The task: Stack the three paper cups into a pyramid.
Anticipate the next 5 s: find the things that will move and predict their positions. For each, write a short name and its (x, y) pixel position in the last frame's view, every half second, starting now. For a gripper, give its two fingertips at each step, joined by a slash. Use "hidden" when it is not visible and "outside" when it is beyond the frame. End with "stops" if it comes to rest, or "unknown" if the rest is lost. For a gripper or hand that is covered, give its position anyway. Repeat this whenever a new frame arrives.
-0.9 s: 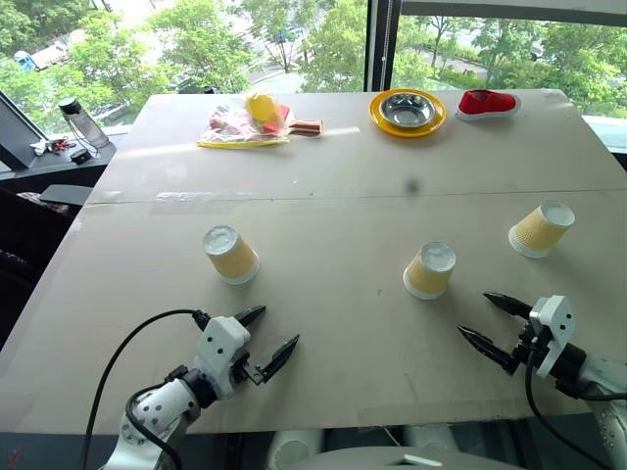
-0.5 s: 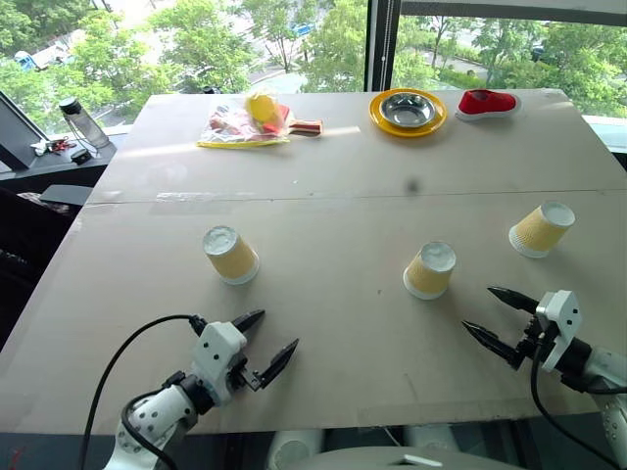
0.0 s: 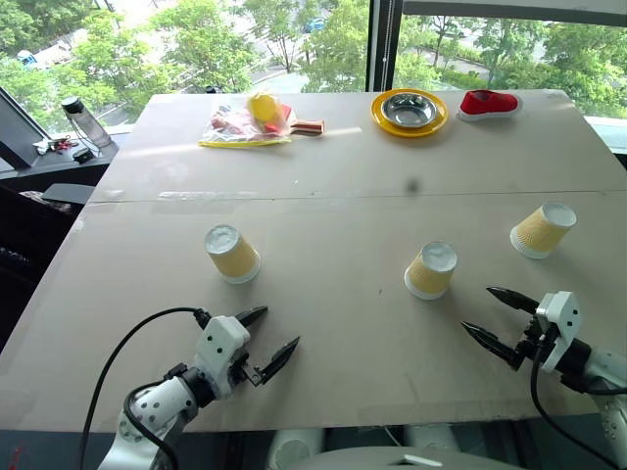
yellow paper cup: (429, 270) (427, 268) (387, 243) (354, 221) (349, 221) (343, 220) stops
yellow paper cup: (541, 230) (539, 227) (532, 223) (529, 221) (529, 221) (528, 221) (526, 219) (524, 218) (454, 211) (390, 212) (380, 220)
left gripper: (267, 307)/(300, 337) (313, 262)/(336, 309) (297, 239)/(324, 279) (303, 222)/(333, 260) (346, 208)/(374, 251) (369, 202)/(395, 246) (372, 198)/(398, 242) (374, 195)/(401, 238) (340, 209)/(375, 243) (302, 228)/(344, 253) (297, 230)/(339, 255)
right gripper: (486, 288)/(460, 322) (439, 237)/(411, 272) (394, 215)/(370, 242) (403, 189)/(373, 213) (508, 171)/(460, 196) (581, 175)/(525, 190) (566, 181)/(521, 191) (552, 188)/(516, 193) (469, 181)/(441, 191) (394, 180)/(371, 196) (382, 188)/(361, 206)

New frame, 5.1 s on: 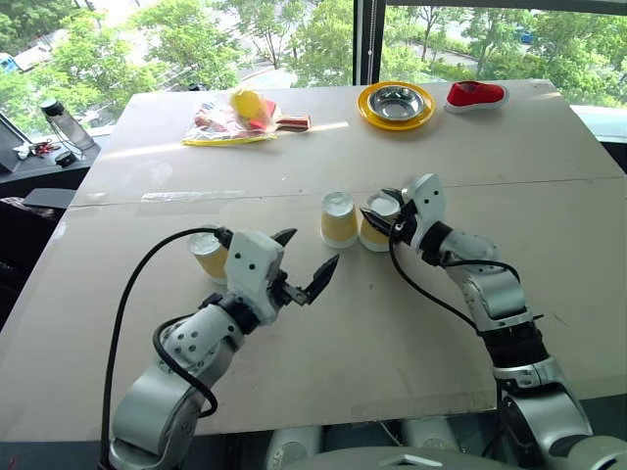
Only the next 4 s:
yellow paper cup: (219, 255) (219, 255) (219, 255) (219, 255) (219, 253) (269, 227) (332, 197) (368, 183) (362, 190)
left gripper: (297, 229)/(339, 255) (295, 232)/(337, 257) (235, 233)/(284, 245) (187, 236)/(242, 237) (181, 240)/(232, 240) (248, 214)/(286, 222) (323, 176)/(347, 195) (368, 158)/(384, 184) (362, 165)/(377, 190)
right gripper: (381, 190)/(360, 208) (382, 188)/(352, 214) (403, 209)/(382, 248) (418, 223)/(406, 273) (417, 232)/(407, 285) (433, 230)/(418, 281) (453, 224)/(431, 270) (465, 215)/(438, 261) (466, 207)/(437, 253)

